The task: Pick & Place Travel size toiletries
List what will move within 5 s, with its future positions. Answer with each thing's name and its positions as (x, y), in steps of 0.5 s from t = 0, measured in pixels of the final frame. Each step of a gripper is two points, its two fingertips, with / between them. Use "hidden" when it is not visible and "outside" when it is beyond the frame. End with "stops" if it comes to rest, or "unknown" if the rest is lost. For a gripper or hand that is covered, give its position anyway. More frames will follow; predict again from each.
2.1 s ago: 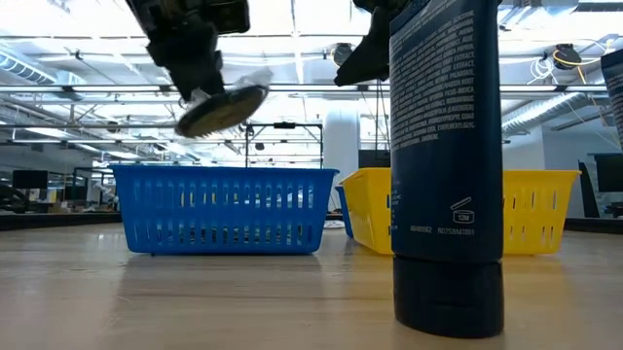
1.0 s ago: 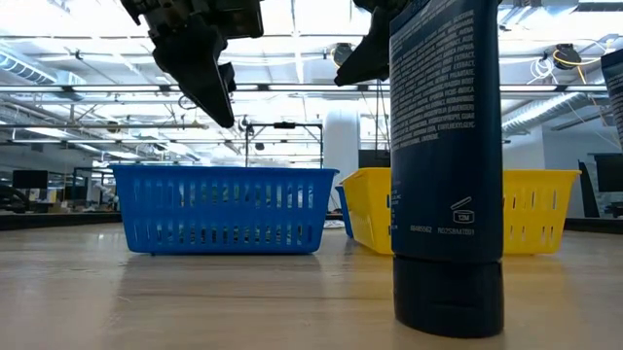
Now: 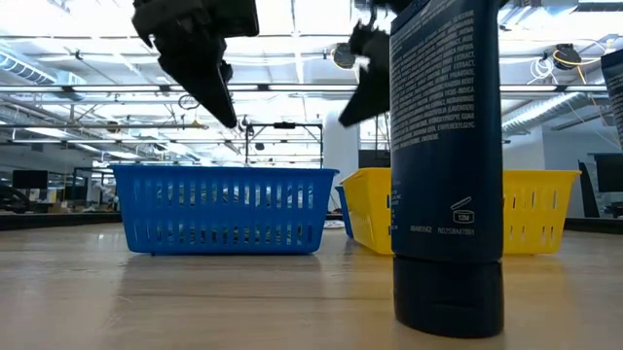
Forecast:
bagged black round pad: (343, 224) (343, 224) (343, 224) (343, 224) (343, 224) (343, 224) (343, 221) (346, 201) (344, 161) (344, 136) (346, 121)
robot's left gripper: (237, 127)/(233, 122) (248, 129)/(250, 126) (259, 123)/(261, 120) (263, 121)/(264, 117) (263, 120)/(265, 116) (264, 120)/(265, 115) (264, 120)/(265, 116) (264, 120)/(266, 116) (265, 120)/(268, 117) (273, 114)/(275, 111) (300, 88)/(299, 88)
robot's right gripper: (339, 120)/(342, 124) (348, 169)/(354, 171) (351, 202)/(358, 205) (354, 204)/(362, 207) (349, 217)/(358, 221) (344, 224)/(358, 229) (351, 229)/(351, 229) (342, 199)/(342, 199) (336, 136)/(336, 136) (341, 96)/(341, 96) (347, 75)/(347, 75)

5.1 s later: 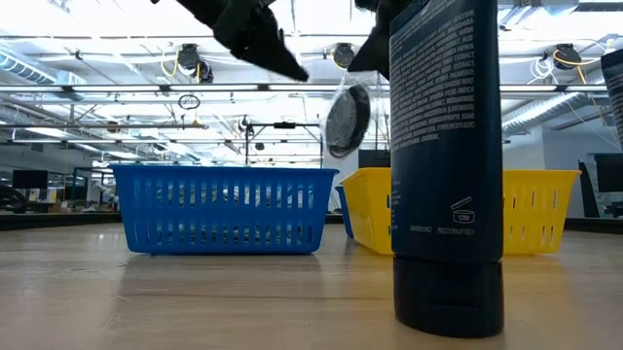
bagged black round pad: (347, 119) (343, 104) (334, 102) (340, 101) (338, 103) (303, 118) (239, 115) (220, 134) (215, 160) (211, 175) (211, 175)
robot's left gripper: (307, 79)/(306, 78) (328, 57)/(322, 53) (346, 57)/(341, 56) (348, 75)/(341, 72) (345, 84)/(340, 82) (318, 100)/(318, 99) (244, 100)/(243, 98) (226, 107)/(226, 106) (220, 134)/(216, 120) (243, 126)/(233, 95) (275, 106)/(265, 84)
robot's right gripper: (348, 70)/(348, 70) (347, 50)/(347, 50) (351, 48)/(351, 48) (348, 43)/(348, 43) (347, 43)/(347, 43) (345, 51)/(344, 54) (350, 52)/(347, 64) (352, 50)/(348, 63) (354, 46)/(349, 59) (354, 46)/(350, 59) (407, 19)/(395, 43)

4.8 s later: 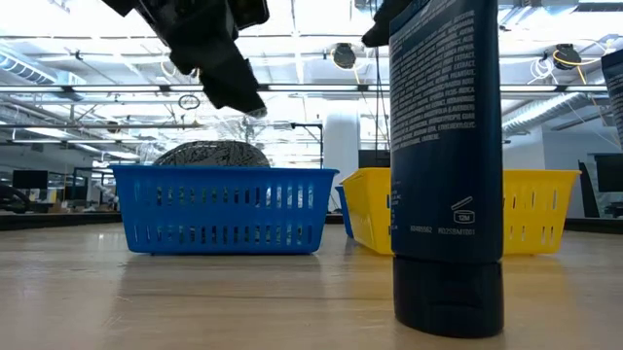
navy toiletry tube: (621, 131) (621, 131) (621, 131) (621, 131) (621, 131) (621, 131) hidden (619, 107) hidden (428, 178) (428, 187)
robot's left gripper: (266, 112)/(256, 89) (282, 99)/(274, 76) (282, 98)/(275, 75) (282, 98)/(275, 75) (282, 98)/(274, 75) (282, 98)/(274, 75) (282, 98)/(274, 76) (282, 98)/(274, 75) (282, 98)/(274, 76) (283, 100)/(277, 80) (284, 99)/(276, 80)
robot's right gripper: (369, 26)/(361, 44) outside/(449, 5) outside outside/(593, 22) outside outside outside (603, 89)/(603, 90) (448, 62)/(448, 62) (403, 87)/(403, 87) (407, 131)/(407, 131)

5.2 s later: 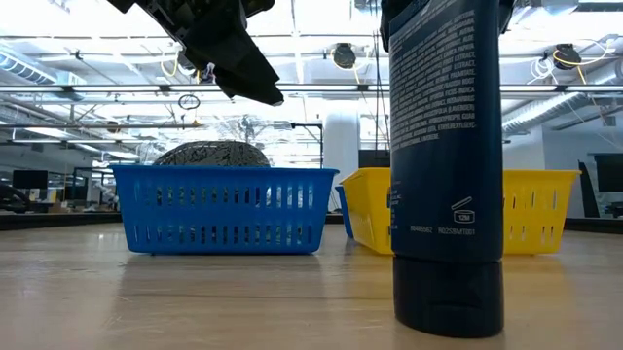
navy toiletry tube: (428, 193) (443, 216) (451, 229) stops
navy toiletry tube: (447, 163) (447, 163) (447, 163) (447, 163) (447, 163) (447, 163) (452, 163) (472, 161) (471, 162) (454, 153) (437, 144)
robot's left gripper: (284, 99)/(276, 80) (284, 99)/(276, 80) (284, 99)/(276, 80) (284, 100)/(276, 81) (278, 106)/(271, 88) (278, 107)/(271, 88) (277, 107)/(271, 88) (274, 110)/(267, 91) (274, 111)/(267, 92) (274, 110)/(267, 92) (278, 107)/(271, 89)
robot's right gripper: (407, 129)/(408, 132) (396, 118)/(398, 130) (376, 4)/(370, 41) outside outside outside outside/(426, 26) (413, 36)/(421, 71) (421, 64)/(421, 65) (418, 20)/(418, 20) (429, 64)/(429, 64)

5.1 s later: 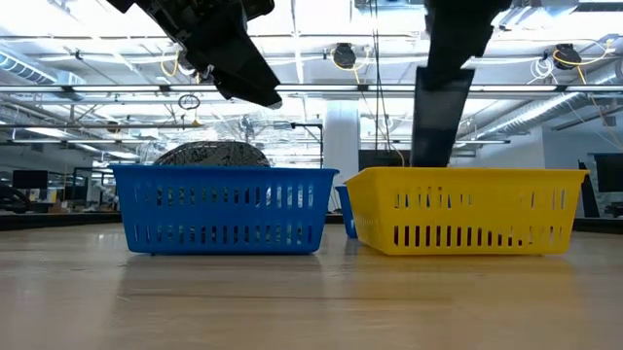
navy toiletry tube: (434, 142) (420, 160) (403, 175) (392, 182) stops
robot's left gripper: (282, 103)/(276, 85) (284, 103)/(280, 86) (285, 101)/(281, 84) (286, 102)/(283, 88) (296, 89)/(300, 79) (238, 78)/(241, 68) (179, 102)/(181, 89) (170, 115)/(169, 101) stops
robot's right gripper: (429, 85)/(429, 85) (401, 115)/(401, 115) (395, 125)/(394, 128) (394, 110)/(392, 119) (387, 94)/(387, 97) (440, 59)/(438, 66) (476, 51)/(473, 61) (484, 99)/(477, 107) stops

